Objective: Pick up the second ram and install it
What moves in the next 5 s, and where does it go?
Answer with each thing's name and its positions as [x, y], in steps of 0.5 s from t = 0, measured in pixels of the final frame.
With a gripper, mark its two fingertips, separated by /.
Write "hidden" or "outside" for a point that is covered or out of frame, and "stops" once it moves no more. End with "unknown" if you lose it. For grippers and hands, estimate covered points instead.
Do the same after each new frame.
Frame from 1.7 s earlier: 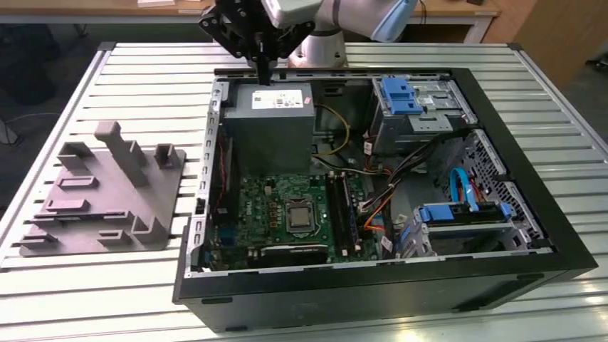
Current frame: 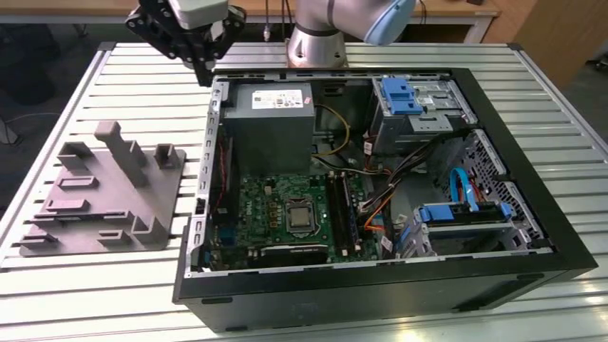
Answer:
gripper: [208, 87]/[207, 87] [195, 88]/[195, 88] [185, 89]/[185, 89] [176, 89]/[176, 89] [168, 90]/[168, 90] [158, 90]/[158, 90] [151, 91]/[150, 91] [143, 91]/[143, 91] [135, 92]/[135, 92] [127, 93]/[126, 93] [120, 93]/[119, 93]

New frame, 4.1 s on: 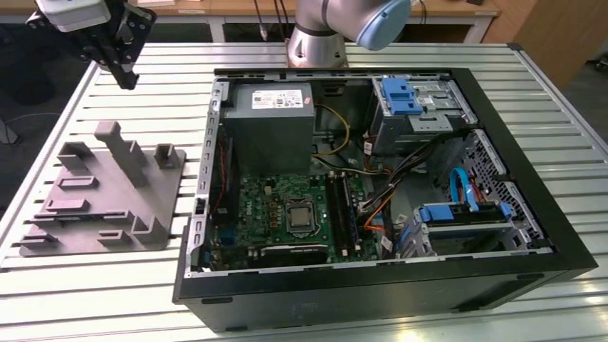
gripper: [133, 92]/[133, 92] [125, 93]/[125, 93] [118, 93]/[118, 93] [113, 94]/[113, 94] [107, 95]/[107, 95] [102, 95]/[102, 95] [98, 96]/[98, 96] [96, 98]/[96, 98] [89, 105]/[89, 105] [81, 114]/[81, 114] [77, 124]/[77, 124]

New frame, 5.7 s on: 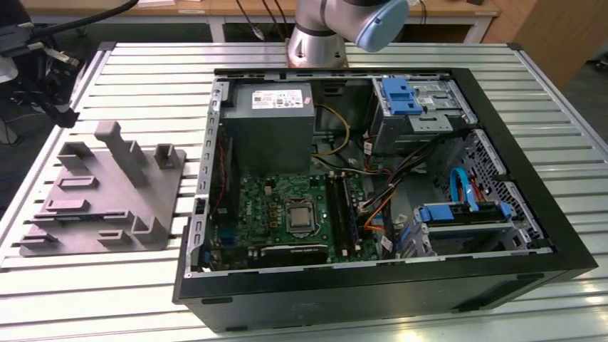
gripper: [73, 132]/[73, 132] [72, 135]/[72, 135] [70, 137]/[70, 137] [69, 140]/[69, 140] [67, 142]/[67, 142] [65, 144]/[65, 144] [64, 146]/[64, 146] [63, 148]/[63, 148] [61, 150]/[61, 150] stops

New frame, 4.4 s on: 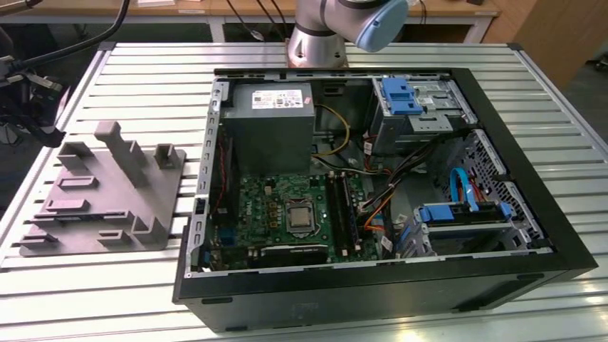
gripper: [61, 151]/[60, 151] [60, 153]/[60, 153] [61, 155]/[61, 155] [64, 158]/[64, 158] [63, 165]/[63, 165] [60, 172]/[60, 172] [60, 178]/[60, 178] [57, 181]/[57, 181] [61, 185]/[61, 185] [65, 188]/[65, 188] [69, 192]/[68, 192]

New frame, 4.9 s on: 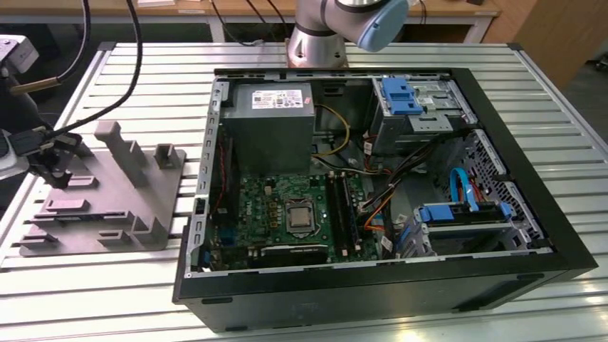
gripper: [68, 191]/[68, 191] [71, 195]/[71, 195] [75, 198]/[75, 198] [78, 201]/[78, 201] [80, 203]/[80, 203] [83, 205]/[82, 205] [85, 208]/[85, 208] [88, 210]/[88, 210] [90, 212]/[90, 212] stops

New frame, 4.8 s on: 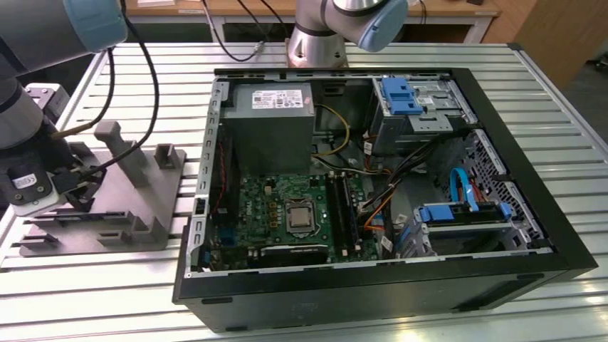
gripper: [92, 215]/[92, 215] [90, 213]/[90, 213] [86, 213]/[86, 213] [83, 221]/[83, 221] stops

